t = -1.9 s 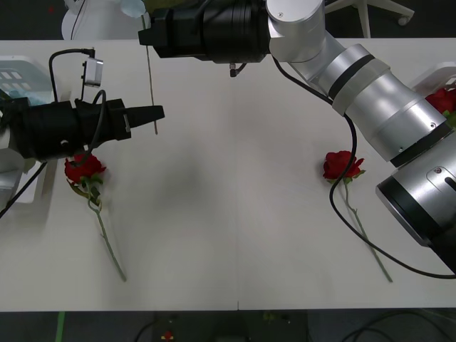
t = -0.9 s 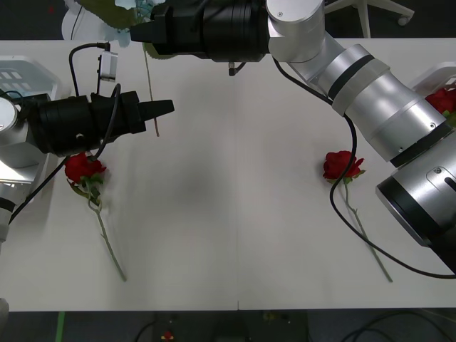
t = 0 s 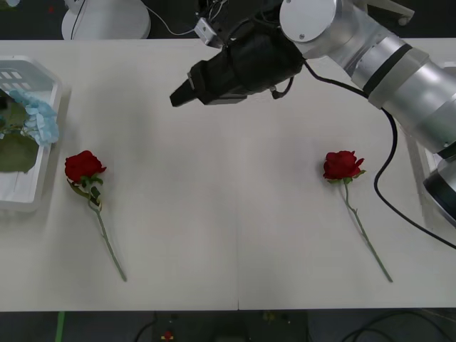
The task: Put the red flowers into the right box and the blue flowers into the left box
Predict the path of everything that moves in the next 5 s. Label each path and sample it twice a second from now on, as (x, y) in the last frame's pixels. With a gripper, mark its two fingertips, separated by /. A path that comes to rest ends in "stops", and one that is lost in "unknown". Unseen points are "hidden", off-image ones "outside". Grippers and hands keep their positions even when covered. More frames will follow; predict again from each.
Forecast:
red rose with leaves: (93, 203) (93, 203) (93, 203) (93, 203) (93, 203) (93, 203) (93, 203) (92, 204) (89, 206) (88, 207) (99, 192)
left gripper: outside outside outside outside outside (66, 180)/(65, 177) (90, 193)/(88, 189) (105, 205)/(104, 201) (97, 209)/(99, 206) (90, 212)/(93, 208) (100, 191)/(103, 187)
right gripper: (172, 100)/(182, 98) (266, 132)/(272, 130) (291, 159)/(300, 155) (316, 186)/(327, 180) (329, 194)/(344, 190) (324, 198)/(347, 192) (329, 197)/(342, 193) (333, 197)/(338, 194) outside outside outside

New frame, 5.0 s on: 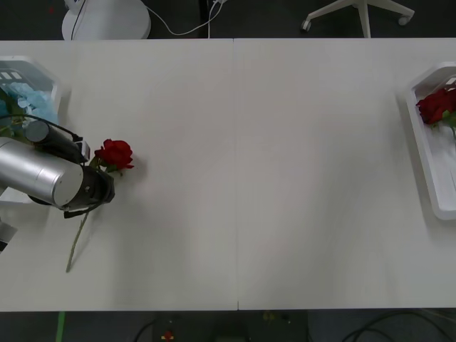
red rose with leaves: (99, 192) (110, 152) (159, 97) (206, 70) (252, 63) (271, 60) (271, 60) (271, 60) (271, 61) (271, 65) (271, 69)
left gripper: (100, 191)/(103, 187) (116, 165)/(114, 162) (172, 112)/(169, 112) (222, 85)/(219, 86) (269, 74)/(264, 76) (287, 70)/(283, 72) (287, 70)/(283, 72) (287, 70)/(283, 72) (288, 69)/(282, 73) (293, 62)/(278, 78) (298, 56)/(274, 83)
right gripper: outside outside outside outside (361, 145)/(363, 143) (343, 158)/(346, 150) (313, 173)/(318, 159) (276, 170)/(286, 156) (258, 172)/(271, 158) (256, 168)/(265, 159) (253, 165)/(259, 159)

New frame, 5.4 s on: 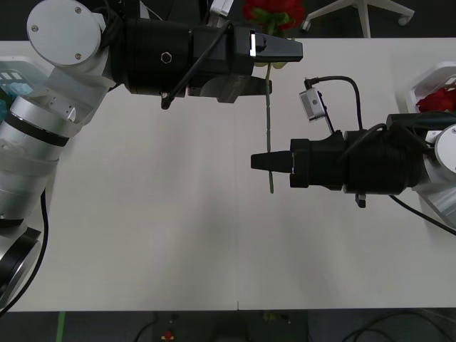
red rose with leaves: (271, 73) (294, 85) (435, 67) hidden hidden hidden hidden hidden hidden hidden hidden
left gripper: (302, 51)/(271, 87) (271, 24)/(247, 66) (135, 95)/(133, 93) (90, 128)/(85, 90) (98, 151)/(100, 108) (116, 162)/(122, 119) (120, 164)/(126, 120) stops
right gripper: (251, 162)/(254, 160) (292, 167)/(294, 165) (431, 138)/(433, 135) outside outside outside outside outside (392, 148)/(397, 108) (368, 149)/(370, 106) (349, 149)/(348, 102)

